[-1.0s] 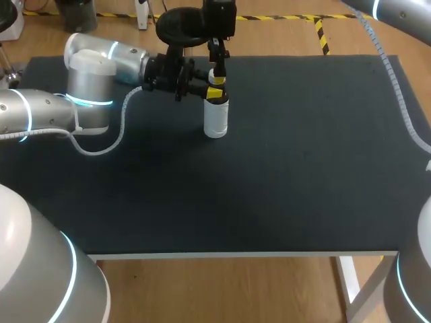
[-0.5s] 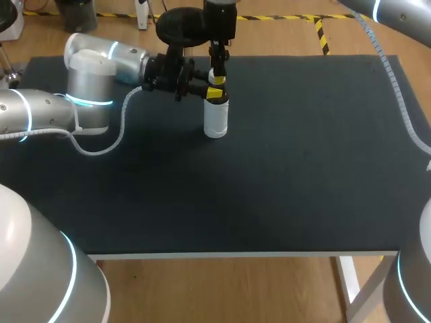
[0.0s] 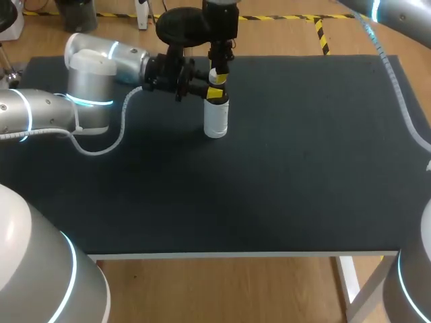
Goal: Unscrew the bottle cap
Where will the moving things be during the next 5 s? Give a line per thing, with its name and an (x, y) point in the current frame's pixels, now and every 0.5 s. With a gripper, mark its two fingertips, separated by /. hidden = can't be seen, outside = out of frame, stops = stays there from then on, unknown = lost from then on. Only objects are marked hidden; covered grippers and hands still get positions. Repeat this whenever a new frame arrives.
white bottle cap: (217, 76) (217, 74) (218, 74) (219, 75) (217, 75) (218, 73) (229, 60) (254, 68) (261, 79) (264, 89) (267, 100)
robot's right gripper: (219, 84)/(215, 75) (221, 82)/(212, 74) (225, 80)/(214, 74) (227, 82)/(213, 78) (225, 81)/(210, 78) (226, 79)/(212, 77) (231, 68)/(217, 64) (261, 74)/(250, 68) (275, 90)/(266, 83) (275, 100)/(268, 93) (272, 107)/(265, 100)

